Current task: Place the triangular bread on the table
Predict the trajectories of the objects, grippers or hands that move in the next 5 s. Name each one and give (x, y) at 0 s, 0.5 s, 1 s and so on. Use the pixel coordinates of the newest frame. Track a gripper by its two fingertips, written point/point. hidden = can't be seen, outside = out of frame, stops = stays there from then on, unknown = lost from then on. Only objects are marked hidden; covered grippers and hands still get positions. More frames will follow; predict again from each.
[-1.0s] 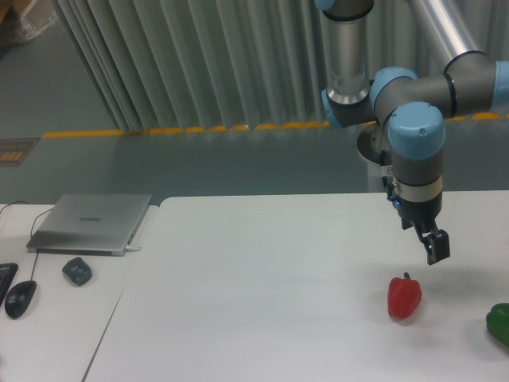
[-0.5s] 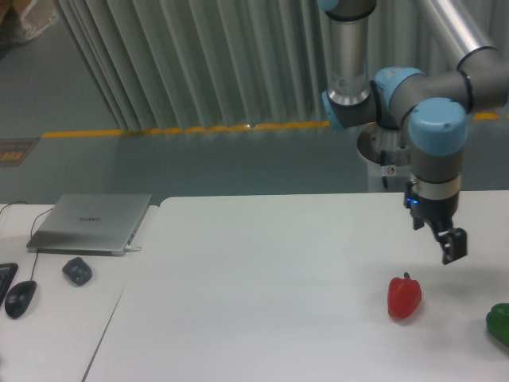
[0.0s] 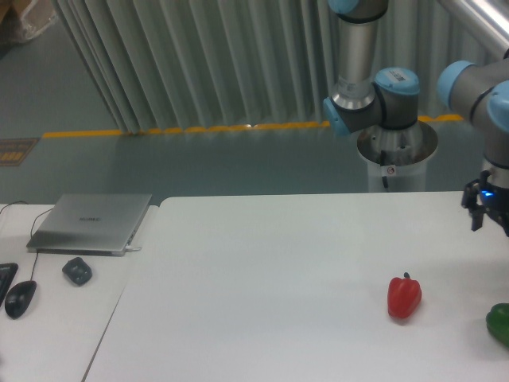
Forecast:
gripper: outside/(479, 229) outside outside outside outside outside outside outside outside outside outside

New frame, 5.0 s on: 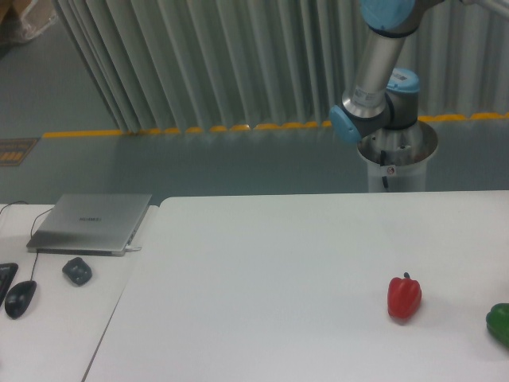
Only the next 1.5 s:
triangular bread: hidden (492, 275) (472, 277) (451, 278)
red bell pepper: (404, 298) (404, 298) (410, 300) (415, 302)
gripper: outside outside/(505, 254) (454, 267)/(447, 260) (463, 262)/(458, 253)

